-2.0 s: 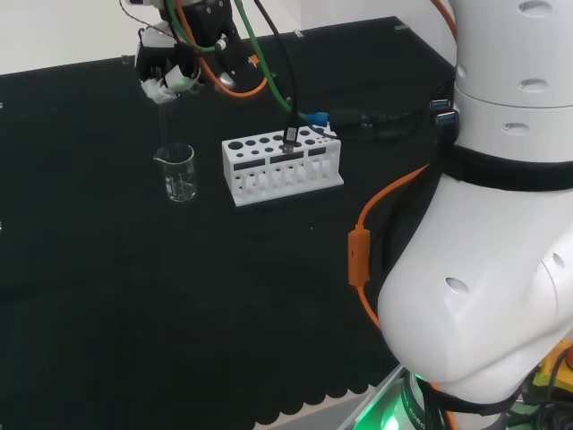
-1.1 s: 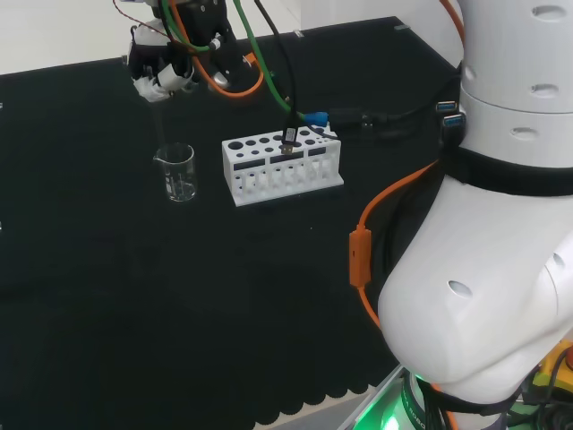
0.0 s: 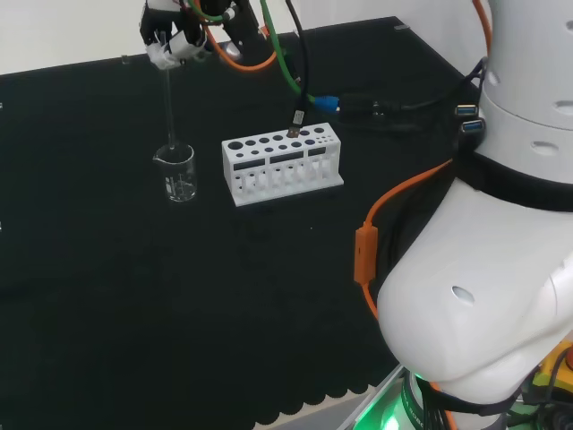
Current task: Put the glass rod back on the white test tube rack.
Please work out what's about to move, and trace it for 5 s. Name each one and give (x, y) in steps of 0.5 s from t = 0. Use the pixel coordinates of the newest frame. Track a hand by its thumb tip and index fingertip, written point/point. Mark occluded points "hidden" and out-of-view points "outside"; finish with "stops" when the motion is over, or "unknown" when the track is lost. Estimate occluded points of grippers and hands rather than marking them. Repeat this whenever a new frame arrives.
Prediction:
clear glass rod: (168, 90) (185, 73) (211, 67) (219, 67) (243, 64) (261, 66) (273, 70) (274, 73) (264, 76) (264, 77) (264, 81)
five-fingered robot hand: (166, 64)/(158, 56) (184, 46)/(177, 39) (210, 40)/(204, 33) (219, 40)/(213, 32) (243, 37)/(238, 29) (261, 39)/(257, 31) (273, 44)/(270, 35) (275, 46)/(270, 37) (264, 49)/(260, 40) (264, 50)/(260, 41) (264, 54)/(259, 45)

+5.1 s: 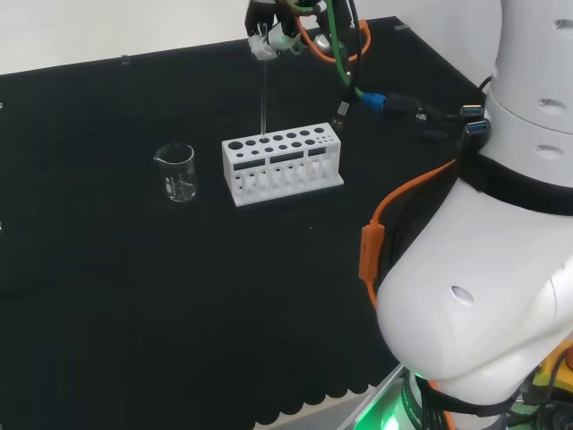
clear glass rod: (264, 82) (263, 89) (264, 98) (264, 105) (264, 111) (265, 117) stops
five-fingered robot hand: (264, 56)/(259, 47) (262, 62)/(258, 53) (263, 70)/(259, 62) (264, 76)/(259, 68) (264, 83)/(260, 75) (265, 88)/(261, 80) (266, 92)/(262, 84) (268, 90)/(263, 81) (265, 90)/(256, 77) (267, 82)/(258, 67) (273, 70)/(264, 53)

